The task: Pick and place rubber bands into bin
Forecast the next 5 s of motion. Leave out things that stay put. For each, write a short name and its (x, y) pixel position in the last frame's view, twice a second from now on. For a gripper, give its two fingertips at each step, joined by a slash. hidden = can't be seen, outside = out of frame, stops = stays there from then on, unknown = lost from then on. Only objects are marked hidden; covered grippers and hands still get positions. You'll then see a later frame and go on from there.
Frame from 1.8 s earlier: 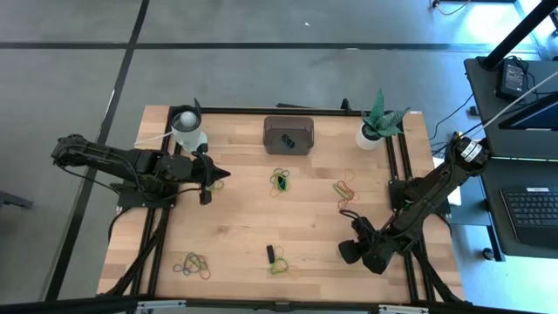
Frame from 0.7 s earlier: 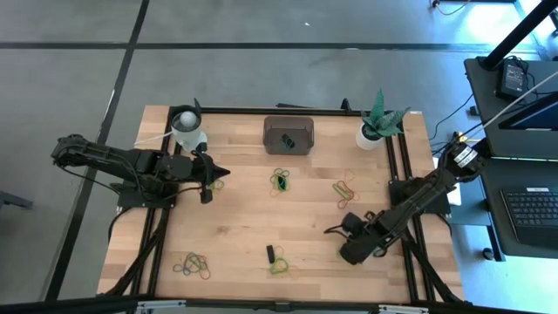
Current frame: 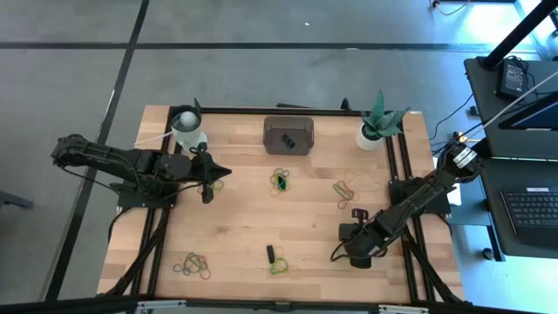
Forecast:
robot's left gripper: (232, 172)/(232, 172) (232, 172)/(232, 172) (232, 172)/(232, 172) (232, 172)/(232, 172) (233, 174)/(233, 174) (234, 172)/(234, 172) (230, 158)/(230, 158) stops
robot's right gripper: (349, 243)/(349, 239) (350, 241)/(350, 241) (361, 238)/(361, 238) (363, 241)/(363, 241) (349, 225)/(349, 225) (303, 163)/(303, 163) (296, 111)/(296, 111) (301, 126)/(301, 126) (299, 141)/(299, 141) (299, 145)/(300, 144) (299, 145)/(300, 141)

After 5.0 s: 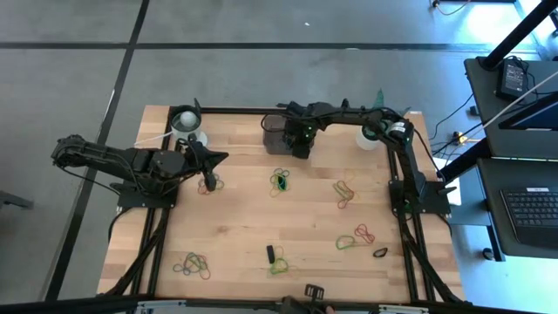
robot's left gripper: (228, 154)/(228, 154) (229, 158)/(230, 158) (229, 158)/(229, 159) (219, 160)/(219, 160) (218, 162)/(218, 162) (222, 149)/(224, 152) (226, 147)/(233, 151) (219, 159)/(226, 162) (208, 169)/(214, 171) (205, 175)/(212, 178) (210, 175)/(212, 175)
robot's right gripper: (299, 145)/(300, 141) (299, 141)/(302, 133) (310, 131)/(313, 124) (325, 137)/(326, 136) (344, 180)/(344, 180) (337, 189)/(337, 189) stops

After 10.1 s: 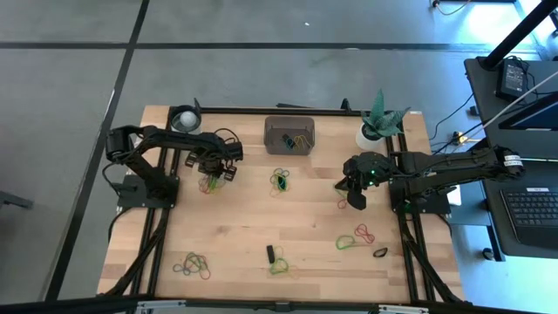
green rubber band: (214, 181) (216, 180) (217, 180) hidden hidden (281, 140) stops
robot's left gripper: (210, 174)/(213, 175) (212, 175)/(212, 175) (225, 163)/(225, 163) (257, 128)/(257, 128) (287, 108)/(287, 108) (282, 134)/(282, 134) (280, 138)/(281, 140) (281, 132)/(283, 138) (275, 128)/(278, 131) (257, 157)/(258, 157) (251, 178)/(251, 178)
robot's right gripper: (335, 188)/(335, 188) (335, 188)/(335, 188) (335, 188)/(335, 188) (335, 188)/(335, 188) (334, 180)/(334, 180) (334, 178)/(334, 177) stops

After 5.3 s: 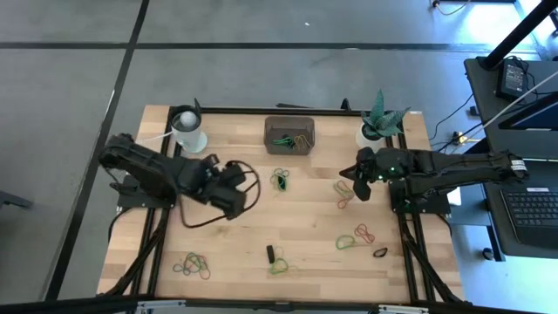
green rubber band: (198, 263) (198, 263) (198, 263) (198, 263) (198, 263) hidden hidden hidden hidden (207, 251) (207, 251)
robot's left gripper: (233, 186)/(234, 186) (212, 209)/(212, 209) (208, 226)/(208, 226) (207, 228)/(207, 232) (207, 244)/(205, 252) (205, 254)/(203, 259) (202, 257)/(202, 258) (199, 265)/(199, 265) (190, 256)/(190, 256) (204, 240)/(204, 240) (231, 203)/(231, 203)
robot's right gripper: (339, 175)/(339, 175) (325, 186)/(325, 186) (319, 218)/(319, 218) (323, 227)/(323, 227) (324, 228)/(324, 228) (324, 228)/(324, 228) (323, 228)/(323, 228) (323, 228)/(323, 228) (322, 229)/(322, 229) (320, 224)/(320, 224) (310, 229)/(310, 229)

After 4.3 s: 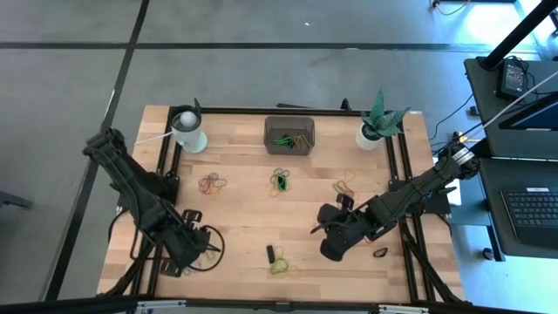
red rubber band: hidden hidden hidden (268, 155) (284, 139) (290, 136) (290, 139) stops
robot's left gripper: (193, 250)/(193, 251) (220, 214)/(220, 214) (250, 191)/(250, 191) (272, 141)/(272, 141) (291, 119)/(291, 119) (289, 132)/(289, 133) (285, 134)/(286, 137) (284, 132)/(286, 138) (285, 122)/(287, 127) (289, 140)/(289, 140) (257, 160)/(257, 160)
robot's right gripper: (321, 227)/(321, 227) (318, 224)/(318, 224) (310, 223)/(310, 223) (330, 186)/(330, 186) (335, 170)/(335, 170) (337, 166)/(337, 166) (338, 168)/(338, 168) (338, 169)/(338, 169) (339, 167)/(339, 167) (338, 162)/(338, 162) (335, 156)/(335, 156)

